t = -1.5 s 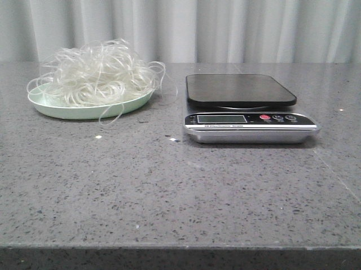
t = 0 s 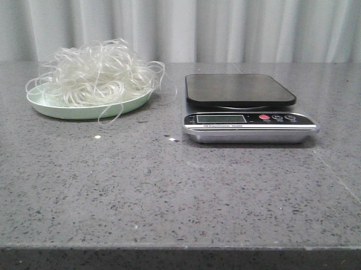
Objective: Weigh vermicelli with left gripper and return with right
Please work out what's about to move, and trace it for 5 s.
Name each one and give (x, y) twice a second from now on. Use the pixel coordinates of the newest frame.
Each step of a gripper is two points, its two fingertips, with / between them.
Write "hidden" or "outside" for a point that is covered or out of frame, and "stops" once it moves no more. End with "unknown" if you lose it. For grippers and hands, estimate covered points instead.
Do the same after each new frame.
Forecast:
white vermicelli bundle: (99, 76) (99, 76) (99, 76) (99, 76) (99, 77) (99, 78) (102, 79) (99, 73) (112, 30) (189, 2) (235, 22)
left gripper: outside outside outside outside outside (107, 74)/(56, 65) (104, 88)/(69, 78) (100, 71)/(66, 61) outside outside outside

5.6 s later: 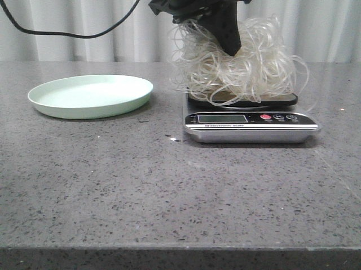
left gripper: (234, 55)/(208, 46) (236, 61)/(191, 47) (241, 27)/(196, 25) outside outside outside outside outside outside outside outside

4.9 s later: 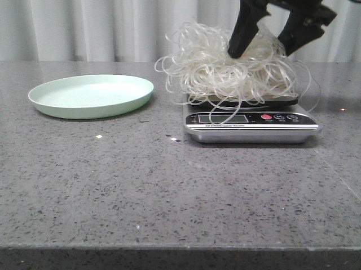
white vermicelli bundle: (231, 66) (231, 67) (233, 59) (236, 33) (121, 4) (92, 61) (91, 70) (95, 71) (100, 73) stops
right gripper: (233, 57)/(281, 54) (235, 62)/(276, 58) (240, 60)/(267, 56) outside outside (94, 23)/(117, 19) (92, 43)/(117, 39) (79, 45)/(124, 48) outside outside outside

